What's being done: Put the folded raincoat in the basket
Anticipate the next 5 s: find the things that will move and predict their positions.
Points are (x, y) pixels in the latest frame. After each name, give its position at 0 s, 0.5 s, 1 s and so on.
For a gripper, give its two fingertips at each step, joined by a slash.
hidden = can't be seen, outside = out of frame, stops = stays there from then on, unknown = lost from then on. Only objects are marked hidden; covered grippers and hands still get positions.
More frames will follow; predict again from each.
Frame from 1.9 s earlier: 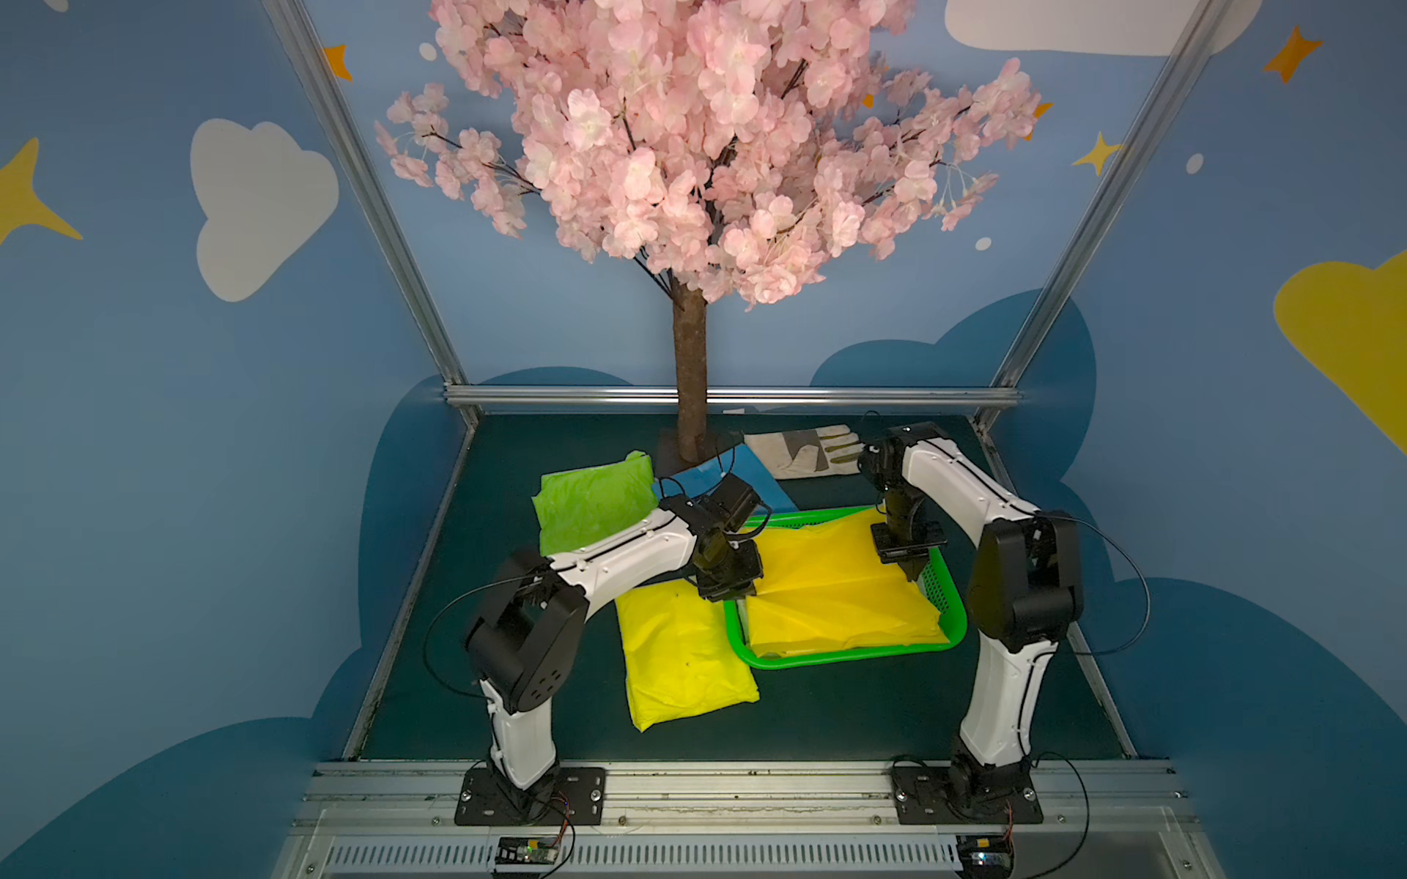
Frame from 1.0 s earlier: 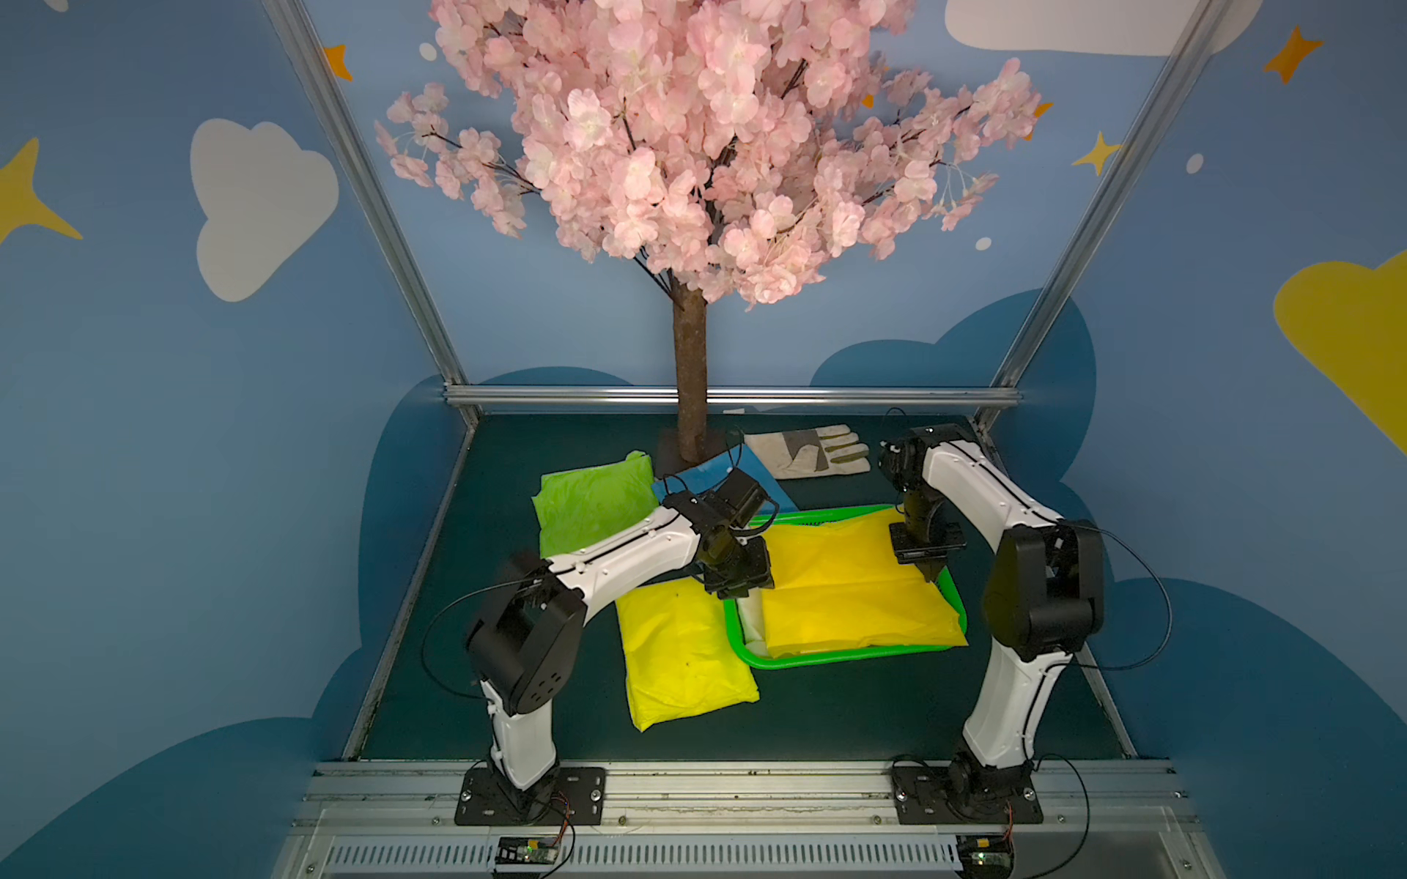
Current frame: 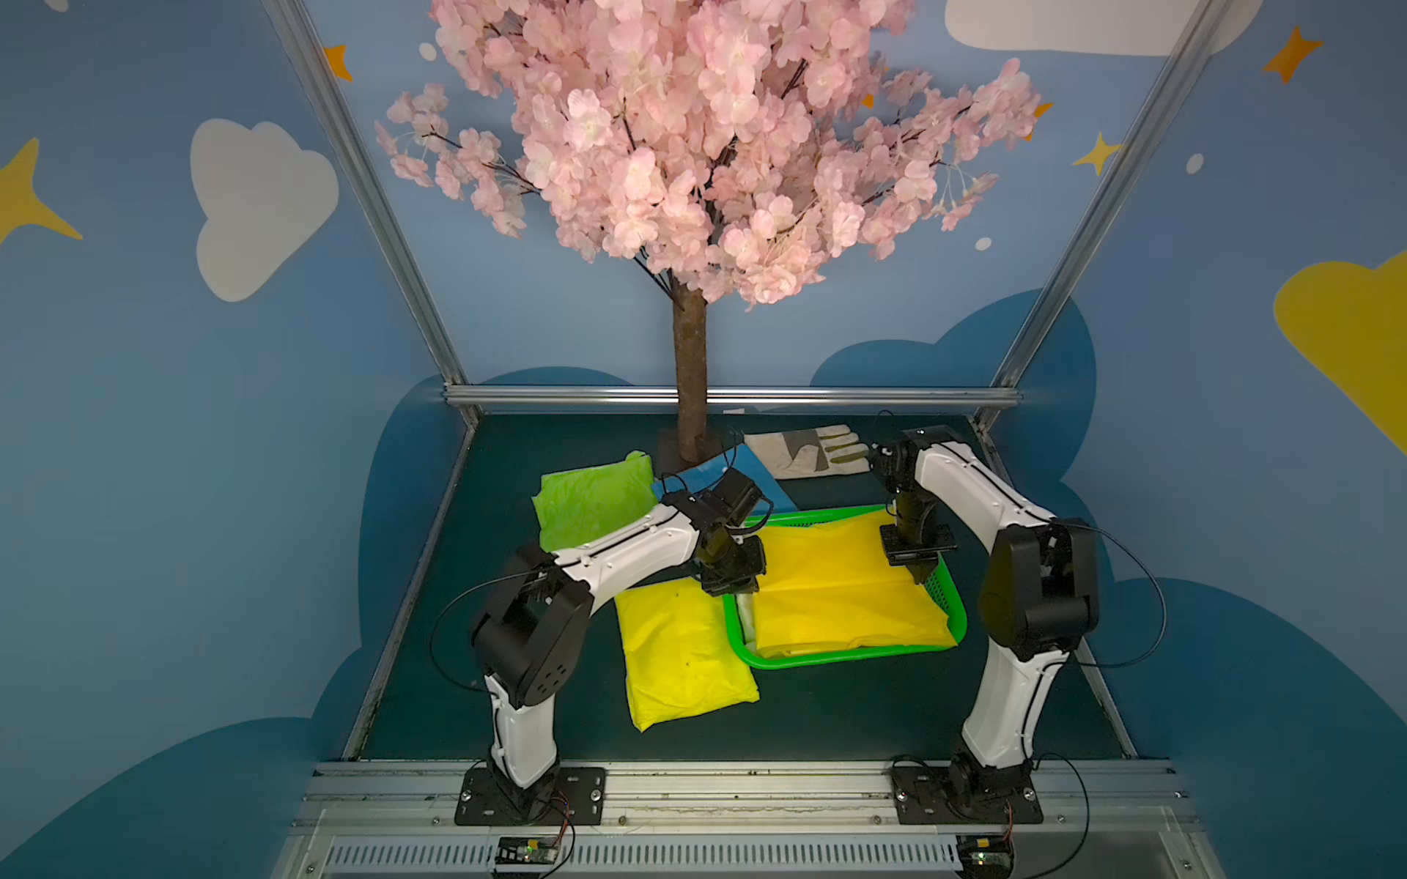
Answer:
left gripper: (750, 591)/(754, 585) (741, 586)/(758, 578) (756, 559)/(773, 554) (763, 550)/(778, 545) (756, 554)/(770, 549) (755, 569)/(768, 564) (763, 600)/(776, 596) (772, 639)/(785, 635) (768, 649)/(782, 645) (766, 628)/(779, 624) (739, 613)/(751, 604)
right gripper: (917, 580)/(926, 580) (908, 563)/(933, 564) (887, 541)/(911, 541) (874, 537)/(893, 535) (872, 539)/(890, 537) (875, 545)/(893, 544) (886, 556)/(904, 558) (908, 628)/(923, 628) (910, 630)/(925, 630) (893, 601)/(908, 601) (872, 568)/(887, 570)

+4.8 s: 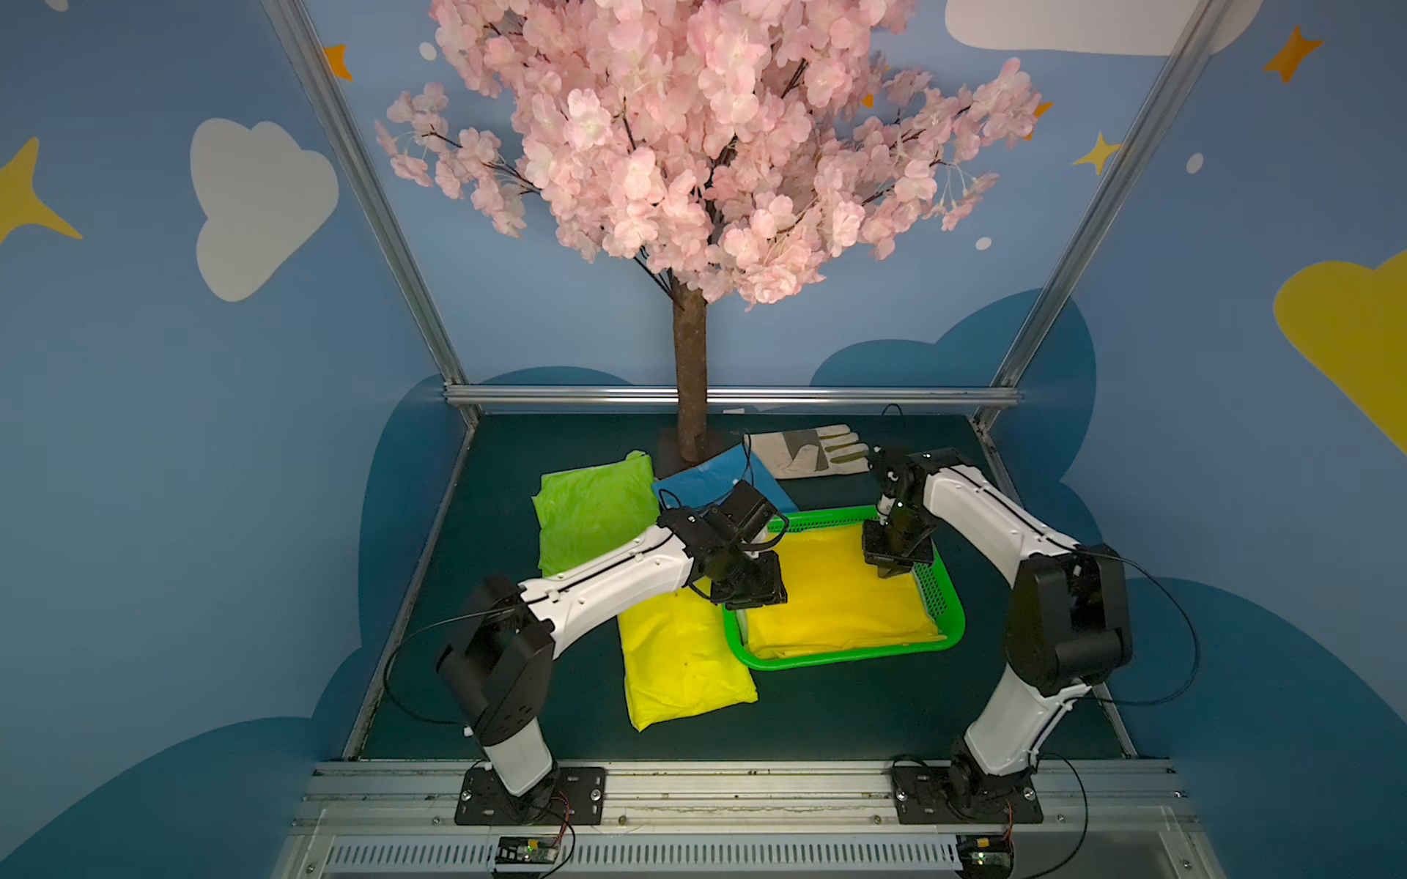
lemon yellow folded raincoat: (684, 648) (684, 648) (684, 648) (684, 648) (642, 639) (642, 642) (639, 640) (636, 643) (633, 648) stops
left gripper: (765, 607)/(778, 602) (699, 623)/(709, 607) (648, 646)/(658, 628) (631, 655)/(635, 646) (583, 657)/(589, 648) (587, 624)/(600, 602) (596, 599)/(611, 580) (588, 605)/(607, 583) (569, 631)/(593, 600) stops
right gripper: (877, 574)/(893, 574) (864, 560)/(878, 565) (817, 584)/(830, 592) (794, 602)/(807, 611) (767, 633)/(780, 642) (666, 692)/(682, 701) (666, 706)/(682, 715) (666, 697)/(682, 704) (666, 672)/(684, 676) (666, 628)/(686, 628) (675, 653)/(693, 653)

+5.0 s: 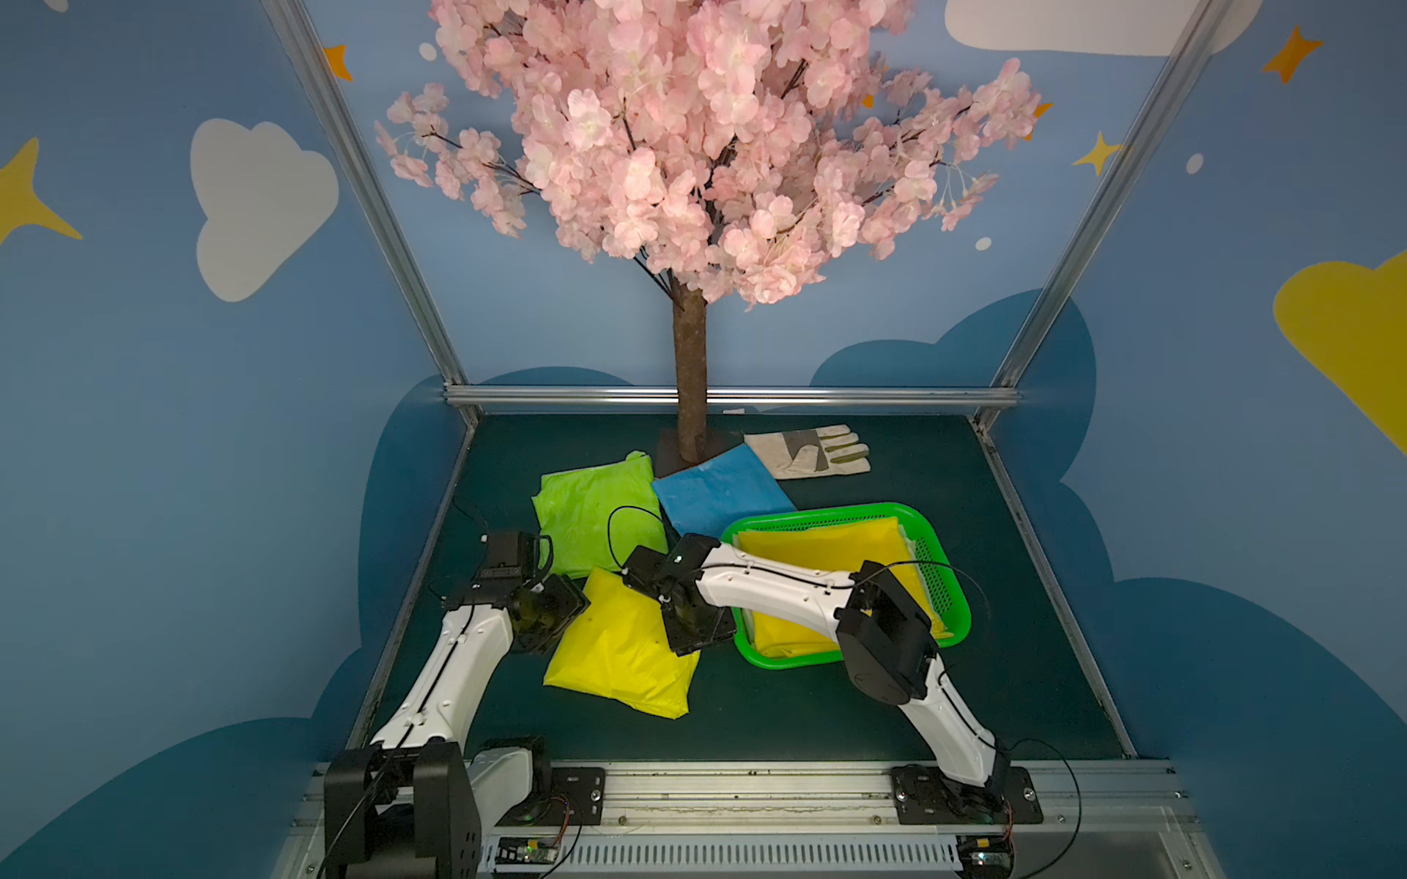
lemon yellow folded raincoat: (624, 644) (624, 644) (620, 642) (645, 630) (659, 628) (662, 630) (659, 625) (676, 594) (811, 552) (873, 574) (833, 576)
left gripper: (563, 631)/(589, 602) (565, 631)/(591, 604) (565, 631)/(589, 604) (570, 631)/(591, 603) (583, 630)/(601, 607) (593, 632)/(608, 617) (591, 621)/(600, 610) (603, 594)/(610, 585) (734, 556)/(739, 549) (800, 578)/(807, 571) (756, 582)/(763, 576)
right gripper: (675, 653)/(693, 653) (675, 655)/(690, 655) (675, 646)/(684, 650) (696, 620)/(705, 622) (707, 610)/(716, 612) (710, 613)/(719, 615) (710, 610)/(719, 612) (734, 577)/(743, 579) (866, 534)/(875, 536) (919, 549)/(928, 549) (877, 560)/(886, 560)

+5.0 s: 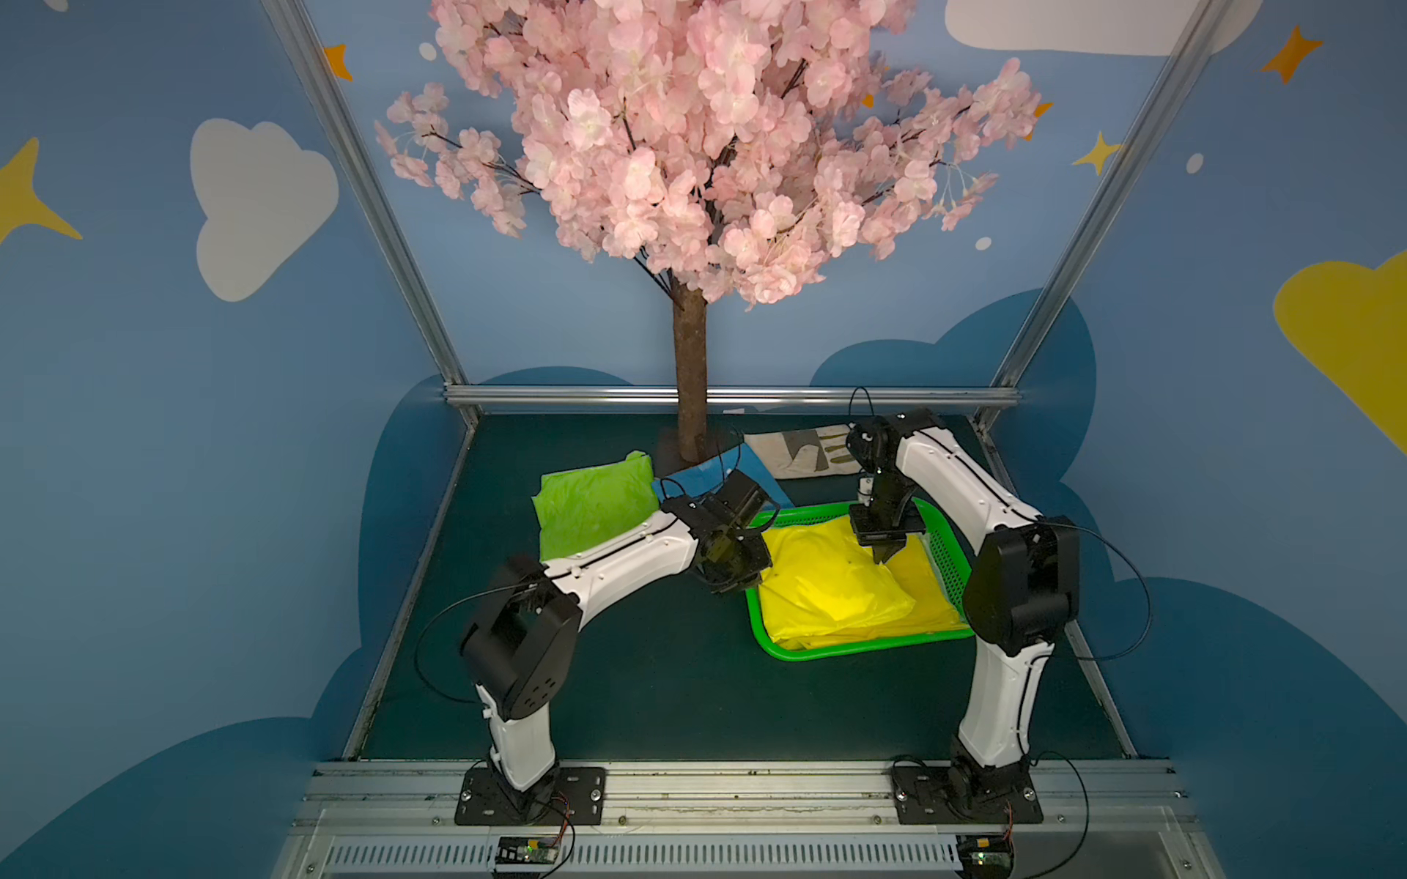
green plastic basket: (864, 578) (814, 587) stops
golden yellow folded raincoat: (855, 582) (808, 591) stops
lemon yellow folded raincoat: (833, 576) (792, 583) (805, 587) stops
left gripper: (756, 582)/(763, 576) (712, 594)/(719, 585) (723, 596)/(732, 587) (708, 602)/(732, 589) (732, 578)/(754, 569) (734, 591)/(750, 587) (748, 604)/(762, 598) (718, 618)/(734, 610) (604, 571)/(622, 548) (536, 583)/(553, 552) (541, 578)/(554, 556)
right gripper: (877, 560)/(886, 560) (838, 568)/(847, 568) (849, 565)/(860, 565) (853, 569)/(882, 569) (833, 538)/(855, 538) (827, 554)/(844, 552) (837, 593)/(855, 595) (849, 614)/(866, 616) (828, 603)/(842, 610) (811, 608)/(826, 615) (806, 611)/(821, 617)

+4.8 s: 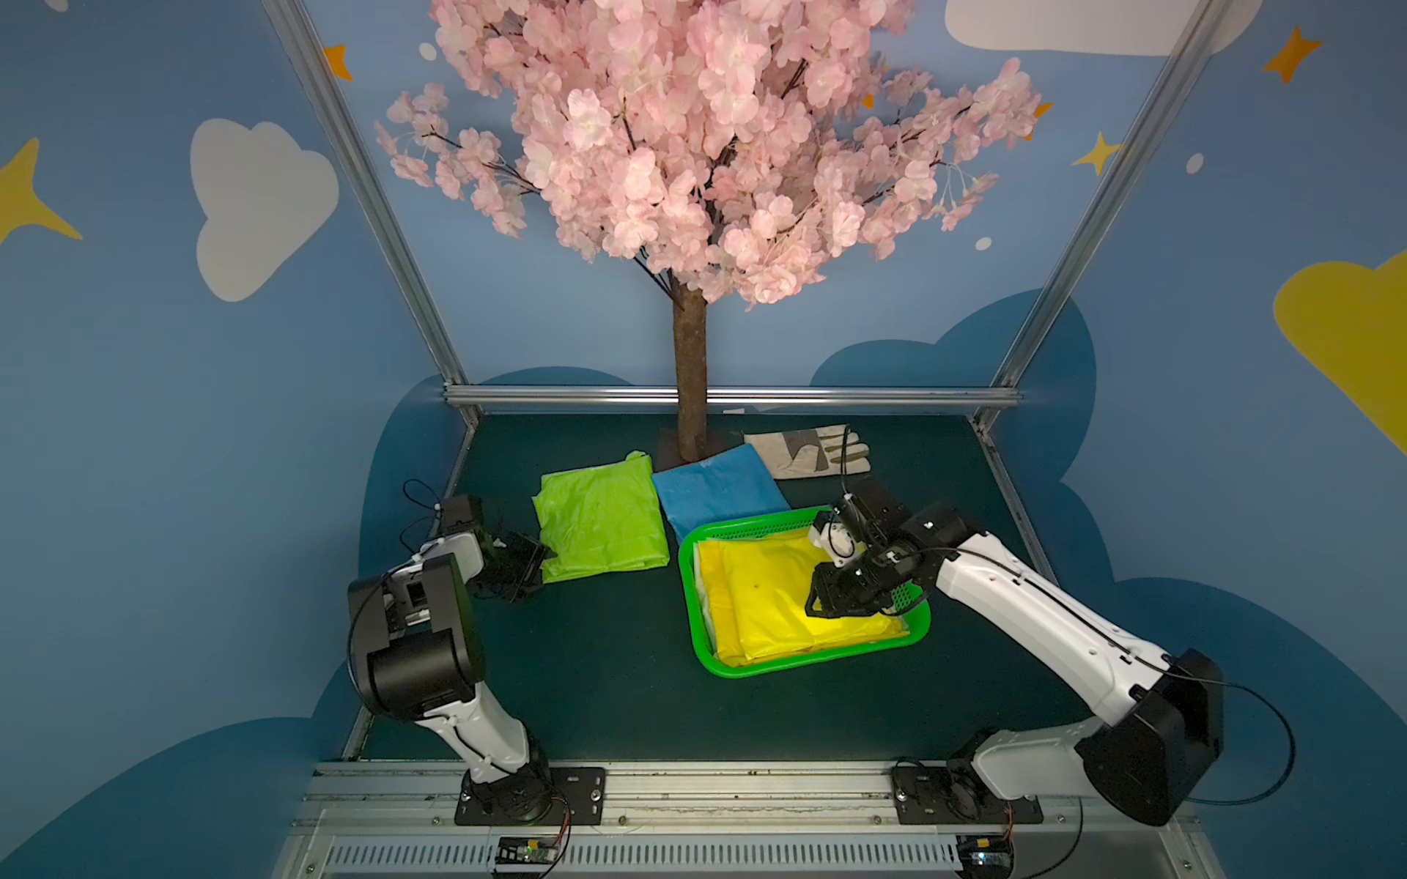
green plastic basket: (805, 589) (805, 589) (805, 589) (805, 589) (805, 589) (805, 589) (823, 584) (835, 580) stops
golden yellow folded raincoat: (800, 593) (800, 593) (800, 593) (800, 593) (800, 593) (800, 593) (817, 588) (829, 585) stops
lemon yellow folded raincoat: (809, 589) (809, 589) (809, 589) (809, 589) (809, 589) (809, 589) (826, 584) (838, 580) stops
lime green folded raincoat: (600, 519) (602, 510) (592, 535) (582, 560) (572, 585) (572, 585) (572, 585) (572, 585) (572, 585) (578, 589) (585, 593)
left gripper: (536, 585)/(552, 554) (547, 569)/(556, 560) (547, 572)/(555, 563) (546, 575)/(555, 566) (545, 578)/(554, 569) (518, 628)/(538, 590) (516, 628)/(536, 589) (522, 623)/(540, 592) (529, 614)/(543, 596) stops
right gripper: (807, 611)/(822, 617) (805, 611)/(820, 617) (795, 608)/(810, 615) (786, 605)/(801, 612) (776, 602)/(791, 609) (666, 607)/(683, 615) (645, 596)/(662, 600) (641, 569)/(657, 571) (636, 558)/(649, 560) (644, 582)/(655, 585) (642, 577)/(655, 580)

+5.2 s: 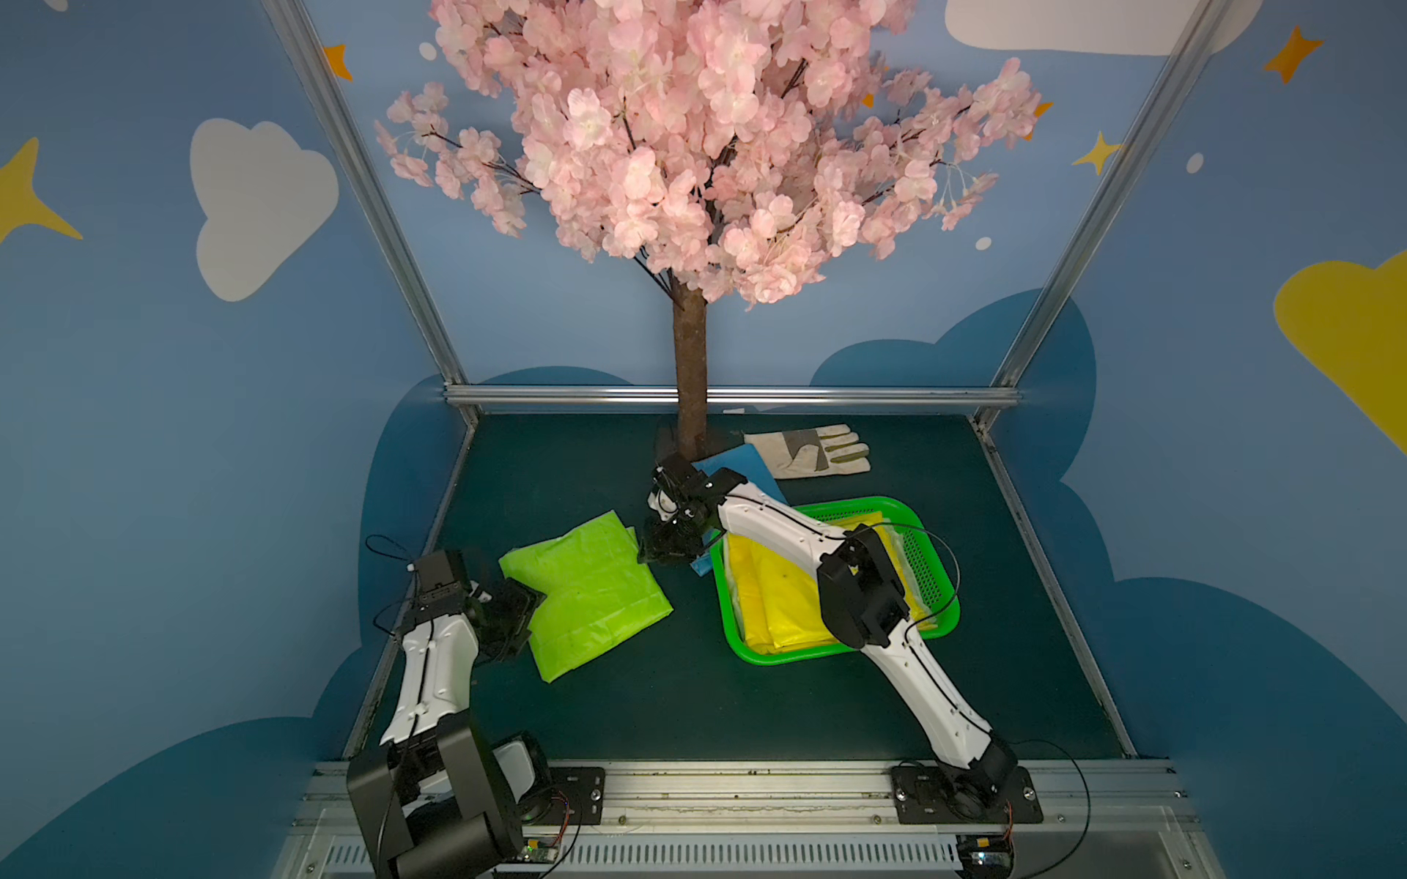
lime green folded raincoat: (585, 593) (580, 596) (618, 594) (626, 587) (637, 583) (700, 564) (764, 546) (833, 551) (855, 561) (865, 566) (866, 568)
left gripper: (532, 609)/(545, 596) (532, 609)/(545, 593) (545, 622)/(563, 592) (564, 629)/(580, 608) (581, 616)/(591, 607) (637, 586)/(646, 579) (694, 557)/(701, 550) (762, 553)/(769, 546) (788, 568)/(794, 561) (797, 579)/(805, 572) (796, 588)/(806, 581)
right gripper: (640, 558)/(653, 563) (638, 574)/(646, 576) (672, 568)/(681, 570) (679, 563)/(688, 565) (693, 560)/(701, 563) (760, 548)/(767, 553) (828, 537)/(833, 542) (893, 550)/(897, 557) (910, 557)/(914, 564) stops

